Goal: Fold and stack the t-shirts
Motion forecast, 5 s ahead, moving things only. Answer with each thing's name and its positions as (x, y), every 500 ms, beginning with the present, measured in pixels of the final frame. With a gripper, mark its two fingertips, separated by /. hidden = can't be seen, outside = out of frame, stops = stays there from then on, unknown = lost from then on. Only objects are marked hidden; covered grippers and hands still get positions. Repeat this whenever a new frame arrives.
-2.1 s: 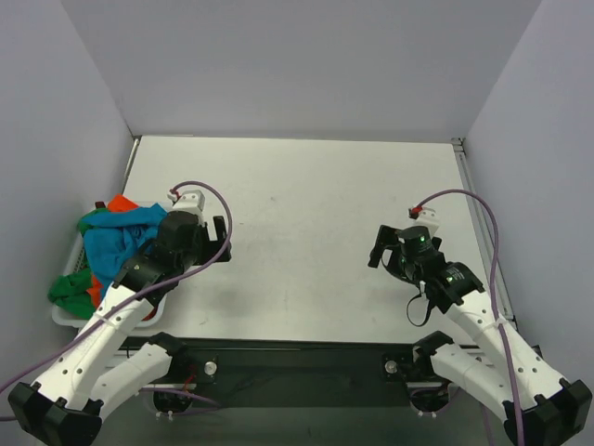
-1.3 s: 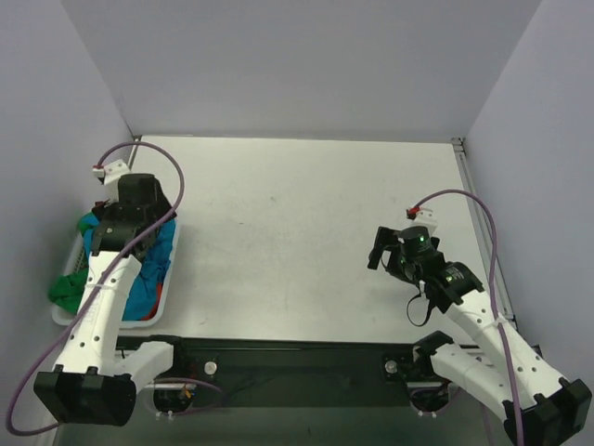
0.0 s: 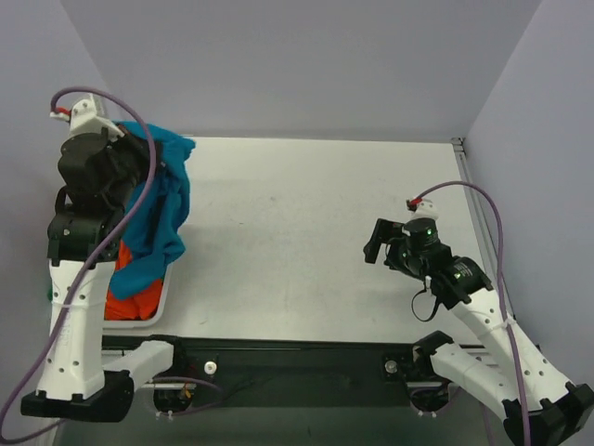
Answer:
teal t-shirt: (148, 206) (307, 188) (293, 198) (323, 206) (351, 210) (321, 230) stops
robot's left gripper: (158, 142)/(158, 142) (282, 138)/(282, 138) (301, 143)/(301, 143) (332, 166)/(332, 166) (337, 137)/(337, 137) (262, 202)/(285, 197) (265, 242)/(281, 237) (244, 206)/(258, 200) (246, 203)/(255, 199) (250, 203)/(250, 203) (242, 214)/(242, 214)
robot's right gripper: (364, 246)/(395, 251) (366, 228)/(397, 232) (363, 240)/(394, 245) (342, 259)/(369, 261) (358, 250)/(371, 252) (383, 227)/(397, 233) (360, 269)/(375, 275) (359, 267)/(373, 272) (362, 265)/(375, 271) (366, 265)/(377, 270) (372, 261)/(380, 264)

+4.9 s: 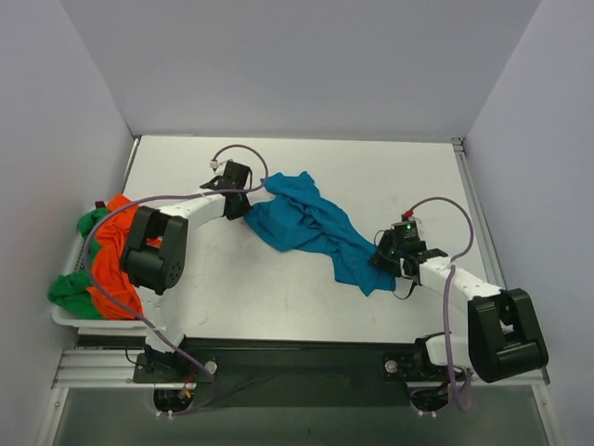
teal t-shirt: (319, 230) (319, 230) (321, 229) (325, 223) (325, 210) (322, 197) (327, 144) (324, 176) (322, 212) (321, 221) (321, 221)
robot's left gripper: (242, 213)/(242, 213) (240, 212)/(240, 212) (240, 211)/(240, 211) (215, 174)/(215, 174) (181, 147)/(181, 147) (200, 97)/(200, 97) (189, 124)/(189, 124) (208, 222)/(222, 212) (198, 250)/(205, 243) (202, 249)/(211, 241) (199, 254)/(210, 246)
robot's right gripper: (372, 261)/(379, 265) (376, 247)/(383, 251) (377, 256)/(377, 256) (412, 182)/(412, 182) (450, 180)/(450, 180) (459, 111)/(459, 111) (467, 131)/(467, 131) (398, 213)/(416, 229) (387, 265)/(403, 280) (387, 270)/(403, 286) (387, 271)/(403, 287)

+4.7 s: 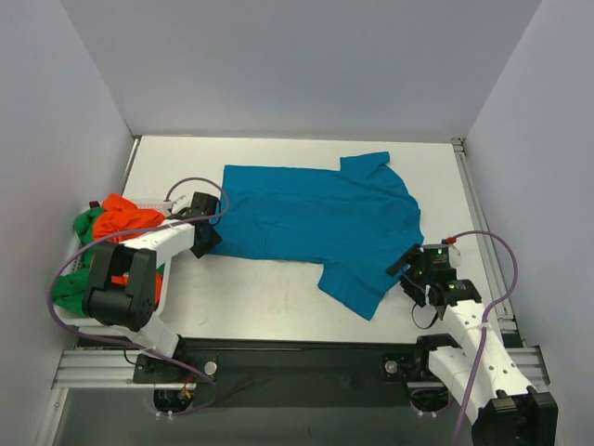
teal t-shirt: (321, 221) (321, 221) (322, 221) (323, 222) (323, 220) (328, 204) (329, 215) (325, 192) (347, 125) (334, 178) (328, 207)
robot's left gripper: (202, 252)/(212, 245) (197, 255)/(212, 245) (202, 251)/(210, 245) (211, 248)/(211, 248) (213, 246)/(213, 246) (203, 197)/(203, 197) (159, 144)/(159, 144) (198, 87)/(198, 87) (196, 82)/(196, 82) (215, 205)/(215, 205) (216, 239)/(216, 239)
robot's right gripper: (387, 270)/(403, 286) (387, 271)/(403, 287) (389, 274)/(405, 290) (393, 275)/(405, 287) (396, 269)/(396, 269) (442, 206)/(442, 206) (491, 178)/(491, 178) (459, 99)/(459, 99) (458, 93)/(458, 93) (423, 211)/(423, 212) (419, 250)/(423, 254)

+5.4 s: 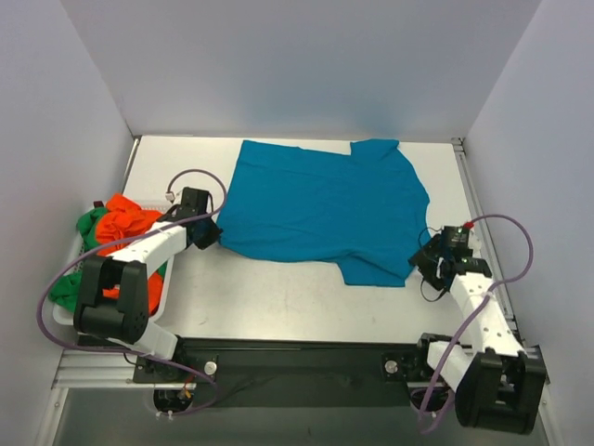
teal t-shirt: (329, 208) (329, 208) (329, 208) (330, 211) (331, 216) (331, 218) (331, 218) (331, 219) (331, 224) (330, 226) (328, 219)
robot's left gripper: (217, 239)/(217, 239) (223, 238)/(223, 238) (222, 239)/(222, 239) (220, 239)/(220, 239) (214, 244)/(214, 244) (214, 245)/(214, 245) (213, 245)/(213, 245) (212, 246)/(212, 246) (207, 264)/(207, 264) (212, 246)/(212, 246) (221, 222)/(221, 222)
robot's right gripper: (411, 264)/(422, 274) (393, 278)/(400, 284) (390, 281)/(399, 286) (392, 279)/(392, 279) (388, 299)/(388, 299) (375, 299)/(388, 306) (384, 303)/(396, 310) (383, 308)/(383, 308) (397, 304)/(397, 304) (401, 270)/(401, 270) (400, 240)/(400, 240)

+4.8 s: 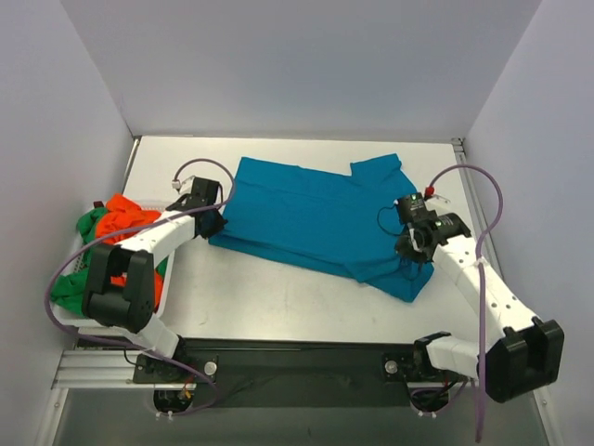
robot's left gripper: (218, 229)/(218, 229) (222, 218)/(222, 218) (223, 219)/(223, 219) (225, 214)/(225, 214) (225, 215)/(227, 214) (219, 217)/(233, 207) (223, 228)/(236, 219) stops
robot's right gripper: (403, 253)/(403, 253) (404, 233)/(404, 233) (405, 231)/(405, 231) (407, 230)/(407, 230) (408, 230)/(408, 230) (405, 232)/(405, 232) (403, 222)/(403, 222) (399, 217)/(399, 217) (395, 223)/(410, 231) (416, 270)/(424, 277) (415, 271)/(415, 271)

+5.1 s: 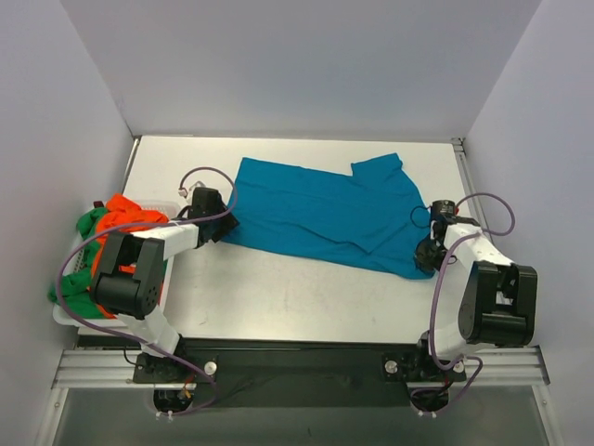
robot's right gripper: (418, 269)/(419, 269) (421, 266)/(428, 270) (396, 232)/(406, 236) (367, 243)/(376, 247) (362, 251)/(370, 256) (363, 242)/(363, 242) (353, 217)/(356, 219) (348, 211)/(353, 212) (351, 209)/(358, 210) (353, 214)/(358, 215) (353, 217)/(358, 218)

